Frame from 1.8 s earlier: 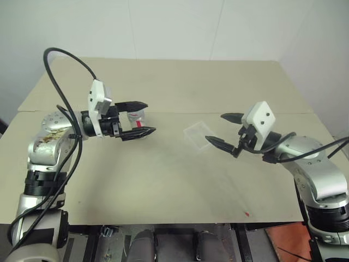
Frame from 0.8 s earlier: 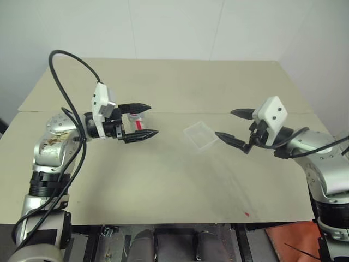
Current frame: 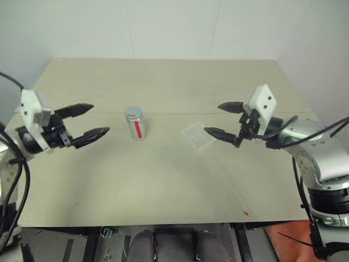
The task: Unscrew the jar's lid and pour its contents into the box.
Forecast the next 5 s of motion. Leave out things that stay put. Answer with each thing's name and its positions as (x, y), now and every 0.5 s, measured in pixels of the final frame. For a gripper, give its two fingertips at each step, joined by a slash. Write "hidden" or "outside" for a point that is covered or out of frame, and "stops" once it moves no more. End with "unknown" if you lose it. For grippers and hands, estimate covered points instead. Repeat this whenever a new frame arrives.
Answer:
silver jar with red stripe: (137, 125) (137, 125) (137, 125) (137, 125) (137, 125) (137, 125) (137, 125) (137, 125) (139, 124) (141, 123) (139, 118)
left gripper: (94, 106)/(110, 128) (112, 127)/(133, 139) (114, 131)/(137, 138) (116, 134)/(141, 138) (123, 133)/(147, 135) (126, 130)/(150, 131) (127, 127)/(151, 128) (128, 125)/(152, 126) (132, 123)/(152, 123) (134, 121)/(151, 121) (133, 115)/(150, 118)
right gripper: (218, 107)/(203, 128) (216, 103)/(202, 124) (213, 102)/(200, 124) (209, 102)/(197, 124) (209, 102)/(197, 124) (210, 102)/(197, 125) (209, 103)/(197, 127) (209, 104)/(197, 128) stops

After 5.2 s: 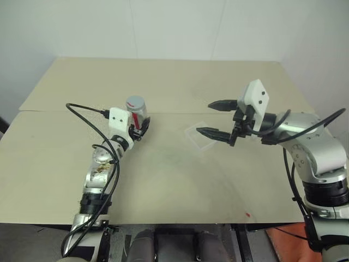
silver jar with red stripe: (138, 115) (145, 118) (147, 121) (148, 124) (156, 123) (160, 123) (161, 129) (162, 134) (162, 133) (158, 124) (158, 115)
gray lid with red mark: (135, 103) (143, 106) (145, 109) (145, 112) (153, 110) (158, 109) (160, 115) (161, 120) (160, 119) (155, 110) (156, 102)
left gripper: (133, 112)/(150, 116) (142, 115)/(159, 126) (145, 118)/(160, 131) (147, 121)/(160, 136) (156, 119)/(167, 135) (161, 118)/(171, 136) (163, 123)/(171, 142) (164, 128)/(171, 148) (163, 127)/(172, 147) (157, 119)/(168, 136) (157, 111)/(171, 124)
right gripper: (207, 106)/(196, 129) (216, 102)/(204, 125) (192, 95)/(182, 119) (166, 89)/(156, 114) (160, 93)/(149, 116) (157, 97)/(146, 119) (153, 104)/(147, 125) (149, 112)/(149, 132) (144, 118)/(146, 144) (163, 108)/(156, 131) (177, 88)/(158, 106)

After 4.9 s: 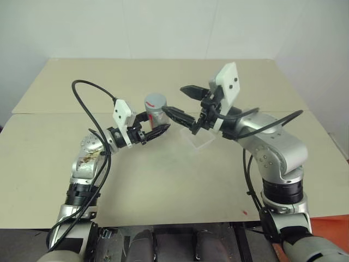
silver jar with red stripe: (158, 115) (161, 115) (163, 115) (163, 117) (163, 118) (163, 124) (166, 138) (160, 133) (151, 123) (162, 118) (166, 116)
gray lid with red mark: (155, 102) (160, 102) (162, 102) (162, 104) (162, 105) (162, 111) (167, 123) (160, 117) (148, 108) (161, 105) (166, 103)
left gripper: (156, 111)/(171, 124) (159, 111)/(173, 124) (159, 111)/(173, 124) (160, 113)/(174, 125) (160, 114)/(174, 127) (163, 119)/(174, 135) (168, 130)/(174, 154) (164, 125)/(170, 150) (152, 118)/(164, 134) (159, 114)/(173, 127) (162, 112)/(177, 124)
right gripper: (180, 89)/(161, 108) (166, 83)/(145, 102) (163, 89)/(143, 105) (161, 91)/(144, 106) (160, 93)/(145, 107) (157, 100)/(146, 115) (152, 112)/(154, 135) (151, 111)/(152, 147) (178, 96)/(165, 116) (175, 94)/(157, 110) (173, 92)/(152, 106)

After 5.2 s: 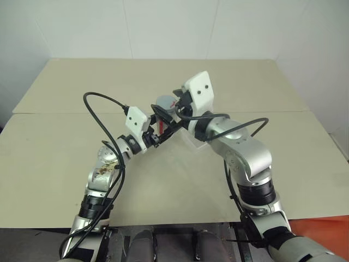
silver jar with red stripe: (166, 116) (166, 124) (166, 133) (169, 139) (164, 133) (154, 120) (160, 104) (166, 103) (167, 105) (166, 107) (163, 112)
gray lid with red mark: (166, 104) (165, 110) (165, 118) (168, 124) (163, 118) (152, 105) (159, 90) (166, 89) (168, 91) (167, 93) (164, 98)
left gripper: (162, 112)/(177, 124) (164, 119)/(177, 134) (167, 128)/(177, 147) (171, 133)/(177, 156) (166, 127)/(174, 148) (153, 115)/(166, 130) (155, 101)/(172, 110) (161, 100)/(178, 109) (162, 102)/(178, 111) (162, 104)/(177, 114) (160, 107)/(175, 119)
right gripper: (172, 91)/(151, 105) (164, 99)/(150, 114) (157, 108)/(151, 127) (155, 115)/(156, 140) (162, 113)/(155, 144) (191, 101)/(178, 118) (189, 83)/(168, 97) (175, 82)/(151, 94) (175, 83)/(152, 94) (171, 84)/(150, 95) (165, 88)/(147, 100)

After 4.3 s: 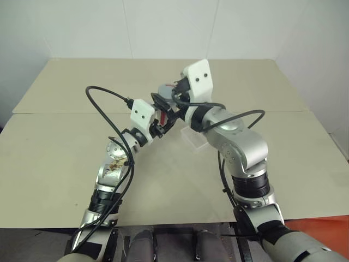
silver jar with red stripe: (167, 105) (164, 110) (162, 115) (159, 118) (164, 127) (170, 130) (160, 118) (164, 116) (166, 115) (165, 114) (163, 114)
gray lid with red mark: (168, 92) (165, 96) (162, 100) (159, 104) (163, 113) (168, 116) (158, 105) (163, 103) (166, 101) (165, 101) (163, 101)
left gripper: (162, 102)/(178, 111) (161, 106)/(176, 117) (159, 110)/(174, 122) (158, 113)/(173, 127) (164, 123)/(176, 140) (170, 124)/(182, 143) (159, 114)/(173, 128) (161, 112)/(176, 123) (161, 111)/(177, 121) (160, 112)/(175, 121) (157, 112)/(173, 121)
right gripper: (173, 82)/(151, 93) (167, 86)/(148, 98) (161, 90)/(145, 103) (156, 93)/(142, 108) (155, 103)/(147, 122) (154, 110)/(149, 138) (177, 100)/(164, 121) (176, 93)/(157, 109) (175, 88)/(152, 101) (176, 90)/(153, 103) (178, 92)/(156, 107)

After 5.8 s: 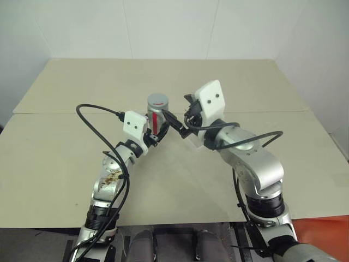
silver jar with red stripe: (158, 115) (157, 120) (161, 123) (163, 124) (164, 128) (165, 133) (159, 124) (156, 117) (160, 110) (167, 99) (178, 97)
gray lid with red mark: (158, 101) (157, 106) (161, 109) (164, 110) (167, 106) (181, 99) (216, 114) (235, 134) hidden hidden hidden
left gripper: (153, 112)/(169, 121) (154, 116)/(169, 128) (158, 118)/(173, 131) (161, 119)/(176, 132) (162, 123)/(176, 137) (163, 128)/(176, 144) (157, 119)/(171, 134) (153, 112)/(168, 126) (159, 104)/(170, 118) (169, 90)/(174, 106) (180, 82)/(181, 100)
right gripper: (184, 96)/(161, 110) (176, 101)/(158, 119) (169, 100)/(151, 118) (164, 99)/(148, 115) (166, 96)/(152, 110) (179, 89)/(166, 102) (216, 106)/(203, 113) (238, 128)/(223, 130) (236, 128)/(220, 135) (229, 120)/(213, 133) (224, 120)/(210, 136)

